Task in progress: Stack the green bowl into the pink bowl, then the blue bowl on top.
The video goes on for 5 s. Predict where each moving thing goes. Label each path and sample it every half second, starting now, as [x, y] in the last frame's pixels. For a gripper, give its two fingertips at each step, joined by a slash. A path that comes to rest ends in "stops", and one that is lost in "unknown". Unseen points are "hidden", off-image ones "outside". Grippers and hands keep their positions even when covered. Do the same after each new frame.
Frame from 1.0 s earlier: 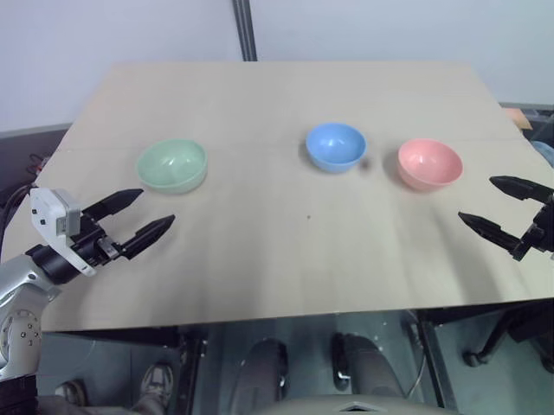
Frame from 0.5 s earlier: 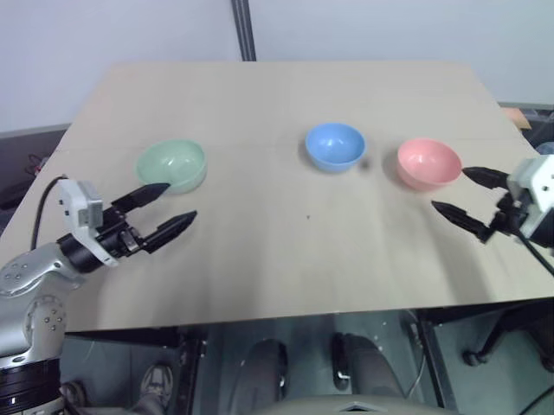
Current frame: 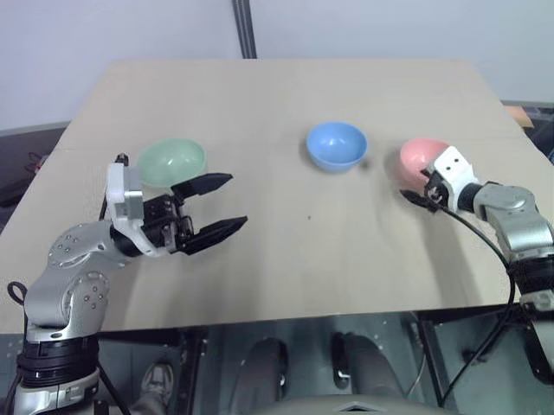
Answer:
pink bowl: [431, 164] [419, 156] [324, 211] [310, 209] stops
green bowl: [171, 166] [171, 166] [171, 166] [171, 166] [171, 166] [174, 165] [184, 160] [307, 163] [313, 205] stops
blue bowl: [335, 147] [335, 147] [335, 147] [335, 147] [335, 147] [335, 147] [335, 147] [335, 147] [335, 147] [337, 139] [341, 129]
left gripper: [233, 176]/[248, 218] [233, 183]/[249, 223] [213, 186]/[233, 218] [205, 182]/[229, 211] [164, 162]/[207, 183] [168, 163]/[215, 189] [202, 173]/[216, 182] [306, 192]/[313, 204] [313, 176]/[313, 222] [274, 160]/[289, 201] [248, 166]/[269, 203]
right gripper: [421, 171]/[400, 191] [407, 173]/[393, 180] [322, 226]/[311, 242] [313, 189]/[302, 227] [311, 140]/[294, 181] [310, 140]/[288, 183] [336, 142]/[309, 182] [414, 164]/[377, 193] [413, 166]/[377, 196] [386, 161]/[363, 187] [363, 155]/[348, 171]

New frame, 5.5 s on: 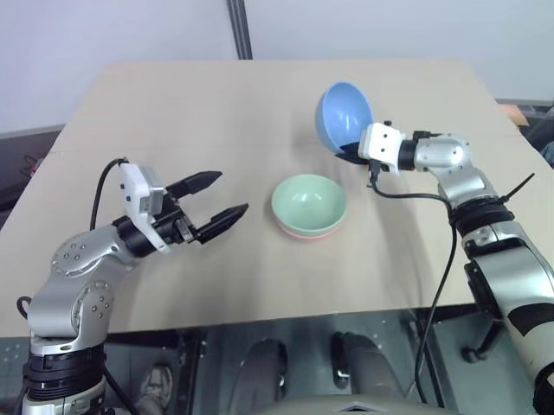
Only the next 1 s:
blue bowl: [344, 119] [331, 156] [313, 196]
right gripper: [340, 148]/[334, 155] [353, 161]/[342, 183] [364, 169]/[347, 208]

